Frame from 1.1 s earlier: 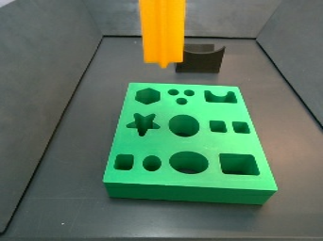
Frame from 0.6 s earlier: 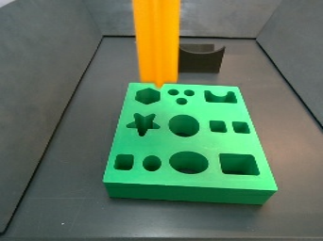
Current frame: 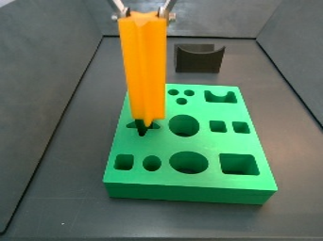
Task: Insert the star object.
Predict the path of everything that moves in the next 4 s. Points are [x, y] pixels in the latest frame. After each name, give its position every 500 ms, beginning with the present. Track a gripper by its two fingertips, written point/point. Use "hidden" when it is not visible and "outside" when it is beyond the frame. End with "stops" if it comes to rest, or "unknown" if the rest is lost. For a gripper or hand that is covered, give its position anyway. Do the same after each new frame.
orange star-shaped peg: [145, 69] [142, 80] [140, 81] [138, 82] [138, 81] [139, 81] [138, 85] [135, 94] [133, 102]
green board with shaped holes: [187, 141] [187, 141] [187, 141] [187, 141] [187, 141] [187, 141] [186, 141] [181, 141] [178, 141]
robot gripper: [128, 24]/[161, 23] [126, 37]/[159, 37] [123, 38]/[156, 39] [121, 39]/[154, 40] [121, 39]/[154, 39] [121, 39]/[154, 38] [120, 43]/[153, 43] [119, 55]/[150, 56] [119, 67]/[148, 69]

